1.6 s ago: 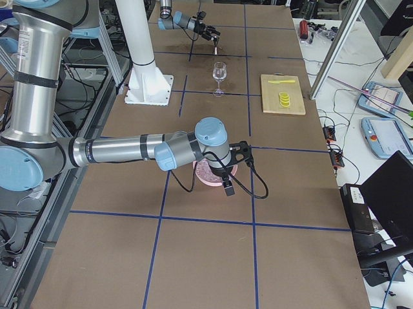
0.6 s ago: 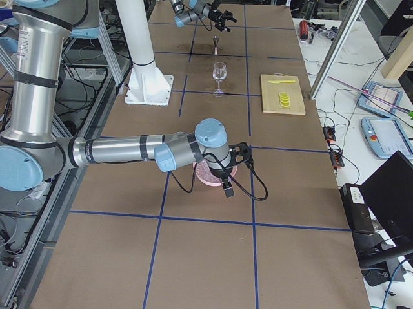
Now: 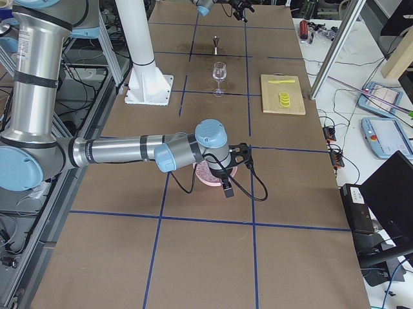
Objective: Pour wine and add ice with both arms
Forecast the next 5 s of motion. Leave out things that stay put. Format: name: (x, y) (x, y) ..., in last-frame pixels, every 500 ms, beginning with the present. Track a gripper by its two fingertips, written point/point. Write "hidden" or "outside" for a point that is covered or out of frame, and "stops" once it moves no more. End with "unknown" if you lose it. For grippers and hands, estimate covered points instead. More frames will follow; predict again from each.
robot's left gripper: (253, 14)/(247, 23) outside/(253, 5) outside outside outside stops
robot's right gripper: (223, 174)/(229, 194) (223, 174)/(229, 194) (223, 173)/(229, 194) (224, 170)/(230, 190) (225, 149)/(229, 168) (225, 141)/(228, 158) (218, 152)/(221, 167) (215, 162)/(218, 175) (214, 162)/(216, 174) (214, 164)/(215, 172) (214, 166)/(215, 170)

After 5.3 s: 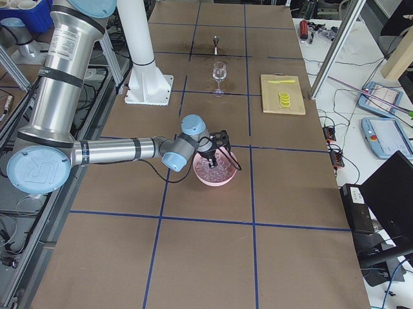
clear ice cube: (214, 166) (224, 136) (229, 105) (228, 79) (223, 67) (221, 66) (219, 65) (220, 67) (220, 71) (219, 76) (219, 77)
robot's right gripper: (215, 161)/(216, 165) (222, 136)/(223, 139) (232, 102)/(233, 106) (227, 75)/(227, 78) (223, 65)/(224, 67) (221, 63)/(221, 65) (220, 62)/(220, 66) (220, 57)/(220, 67) (233, 65)/(234, 75) (242, 93)/(248, 104) (238, 143)/(247, 159)

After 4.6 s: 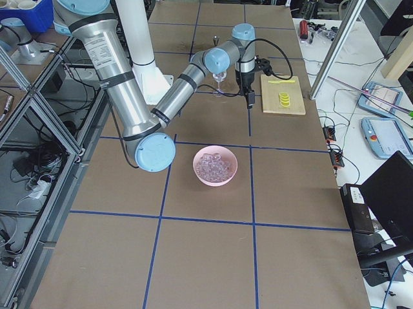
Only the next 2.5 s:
robot's right gripper: (243, 99)/(249, 111) (235, 151)/(245, 167) (206, 199)/(209, 220) (202, 205)/(203, 228) stops

